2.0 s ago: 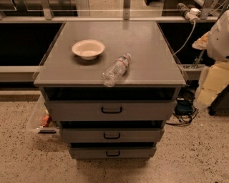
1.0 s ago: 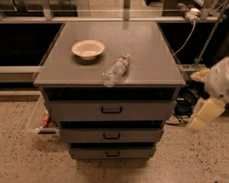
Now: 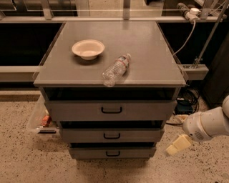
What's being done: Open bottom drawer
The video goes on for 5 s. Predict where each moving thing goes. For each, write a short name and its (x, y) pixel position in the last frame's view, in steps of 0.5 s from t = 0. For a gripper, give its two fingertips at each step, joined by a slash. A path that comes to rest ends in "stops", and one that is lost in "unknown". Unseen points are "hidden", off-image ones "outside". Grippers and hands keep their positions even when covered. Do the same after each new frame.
robot gripper with yellow fingers: (175, 116)/(167, 153) (174, 118)/(164, 155) (170, 125)/(157, 159) (164, 131)/(152, 163) (161, 136)/(148, 165) (156, 142)/(143, 169) (149, 150)/(136, 173) (146, 153)/(133, 175) (145, 150)/(132, 171) (144, 146)/(130, 166) (143, 144)/(128, 161)

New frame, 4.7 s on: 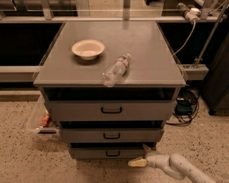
grey drawer with black handle: (112, 151) (112, 151) (112, 151) (112, 150) (112, 150) (112, 150) (112, 151) (112, 153) (113, 158) (113, 162) (113, 165)
robot gripper with yellow fingers: (143, 144)/(129, 164) (142, 144)/(127, 160) (142, 143)/(126, 158) (141, 142)/(125, 156) (141, 142)/(125, 156) (141, 142)/(125, 156) (139, 142)/(125, 155) (138, 145)/(126, 156) (138, 151)/(128, 160) (139, 159)/(129, 166) (139, 167)/(130, 172)

